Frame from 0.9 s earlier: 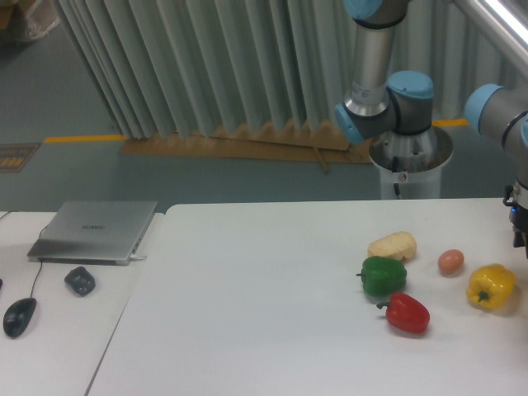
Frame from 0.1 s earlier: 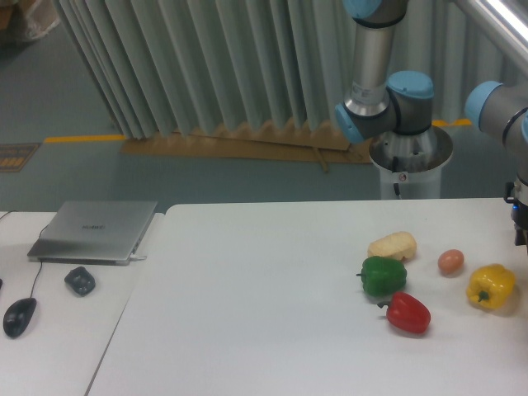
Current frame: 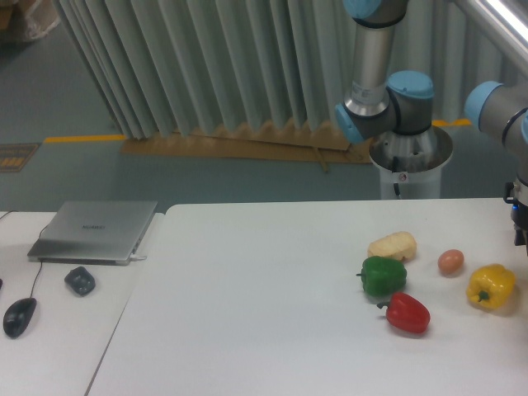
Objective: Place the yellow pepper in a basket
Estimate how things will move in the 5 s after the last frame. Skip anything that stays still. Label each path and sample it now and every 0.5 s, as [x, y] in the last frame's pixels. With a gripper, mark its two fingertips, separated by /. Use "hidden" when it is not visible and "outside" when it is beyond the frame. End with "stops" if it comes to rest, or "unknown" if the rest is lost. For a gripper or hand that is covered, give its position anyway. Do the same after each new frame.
gripper: outside outside outside outside outside outside/[502, 234] [521, 261]/[472, 246] [519, 273]/[470, 259] [526, 277]/[478, 260] [525, 291]/[477, 274] outside/[482, 275]

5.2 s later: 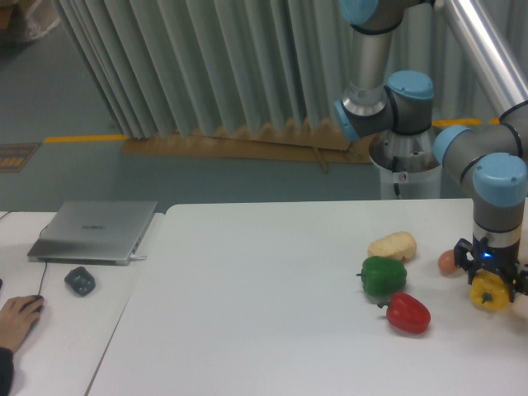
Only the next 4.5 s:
yellow bell pepper: [490, 290] [489, 276] [505, 259] hidden hidden hidden hidden hidden hidden hidden
gripper: [523, 292]/[488, 279] [518, 279]/[491, 269] outside outside outside outside outside outside outside outside/[523, 228]

